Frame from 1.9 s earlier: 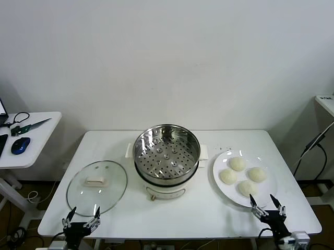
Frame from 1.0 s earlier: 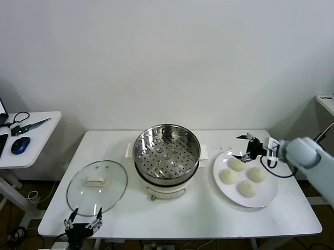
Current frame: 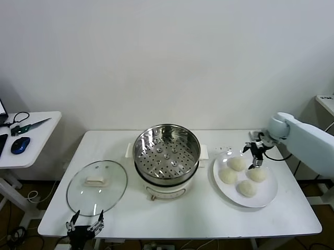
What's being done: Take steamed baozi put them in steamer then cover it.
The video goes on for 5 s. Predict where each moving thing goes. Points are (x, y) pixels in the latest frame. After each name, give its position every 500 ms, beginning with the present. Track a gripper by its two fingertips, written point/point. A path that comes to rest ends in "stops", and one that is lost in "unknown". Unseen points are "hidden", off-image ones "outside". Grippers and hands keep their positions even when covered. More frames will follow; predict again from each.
white baozi: (237, 164) (237, 164) (235, 163) (233, 149) (202, 134) (177, 134) (169, 141) (167, 142) stops
robot's right gripper: (244, 155)/(248, 171) (239, 156)/(242, 172) (237, 158)/(240, 171) (230, 139)/(235, 152) (187, 123)/(202, 133) (166, 135)/(182, 138) (161, 141)/(176, 143) (159, 138)/(177, 141) (194, 122)/(210, 134) (235, 151)/(243, 170) (237, 167)/(241, 185)

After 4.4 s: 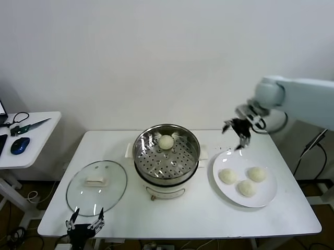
white baozi: (228, 176) (228, 176) (228, 176) (228, 176) (228, 158) (198, 155) (167, 152) (149, 153) stops
robot's right gripper: (231, 143)/(241, 162) (238, 165)/(242, 184) (231, 169)/(233, 186) (230, 170)/(231, 184) (227, 144)/(230, 158) (184, 121)/(186, 137) (156, 139)/(158, 154) (150, 147)/(151, 161) (159, 139)/(161, 157) (223, 143)/(228, 162) (248, 172)/(253, 191)

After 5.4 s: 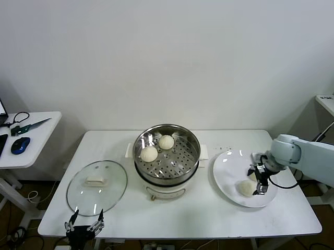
white baozi: (247, 188) (247, 188) (240, 168) (229, 148) (200, 142) (184, 154) (168, 167) (164, 170) stops
robot's right gripper: (250, 178)/(255, 197) (249, 182)/(253, 199) (248, 180)/(251, 195) (221, 137)/(230, 150) (174, 144)/(190, 150) (162, 167)/(177, 169) (155, 168)/(175, 169) (193, 135)/(212, 146) (248, 144)/(258, 162) (262, 160)/(269, 178) (258, 166)/(263, 183)

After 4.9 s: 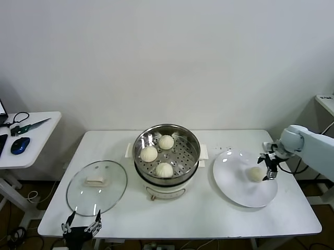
white baozi: (257, 174) (256, 173) (252, 158) (213, 148) (182, 143) (182, 151) stops
robot's left gripper: (75, 211)/(100, 210) (76, 211)/(100, 209) (77, 209)/(102, 208) (79, 206)/(104, 205) (77, 206)/(101, 205) (76, 206)/(101, 205) (76, 207)/(100, 205) (75, 204)/(100, 203) (76, 194)/(100, 193) (72, 183)/(96, 184) (60, 176)/(84, 182)
robot's right gripper: (260, 165)/(264, 183) (258, 168)/(261, 182) (250, 151)/(254, 163) (208, 124)/(212, 139) (183, 139)/(186, 153) (182, 147)/(186, 161) (182, 144)/(187, 161) (175, 118)/(173, 136) (215, 92)/(201, 106) (260, 119)/(241, 126) (272, 172)/(252, 175)

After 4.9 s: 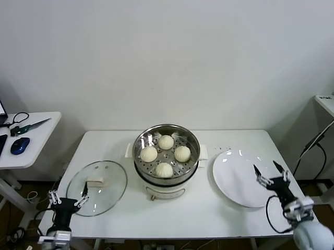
glass lid with white handle: (97, 188) (97, 188) (97, 188) (97, 188) (96, 188) (91, 182) (85, 165) (100, 149) (136, 146) (161, 147) (166, 150)
robot's left gripper: (61, 177)/(86, 182) (71, 177)/(85, 186) (86, 174)/(93, 184) (89, 169)/(94, 179) (91, 173)/(93, 177) (89, 171)/(90, 172) (73, 153)/(74, 154) (90, 129)/(90, 131) (135, 126)/(135, 128) (160, 129)/(160, 131) (165, 133)/(165, 134)
robot's right gripper: (272, 165)/(252, 168) (267, 191)/(246, 193) (265, 199)/(244, 200) (264, 201)/(243, 201) (262, 201)/(241, 201) (263, 199)/(241, 198) (263, 198)/(242, 197) (263, 195)/(241, 195) (261, 194)/(240, 194) (263, 195)/(241, 195) (264, 196)/(242, 195)

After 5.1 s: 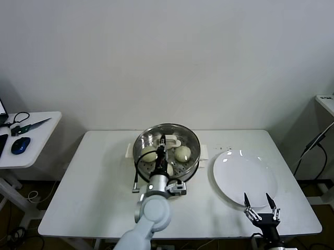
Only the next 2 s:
robot's left gripper: (164, 134)/(164, 135) (164, 136)/(164, 137) (160, 132)/(162, 141) (143, 139)/(155, 155) (91, 156)/(114, 161)

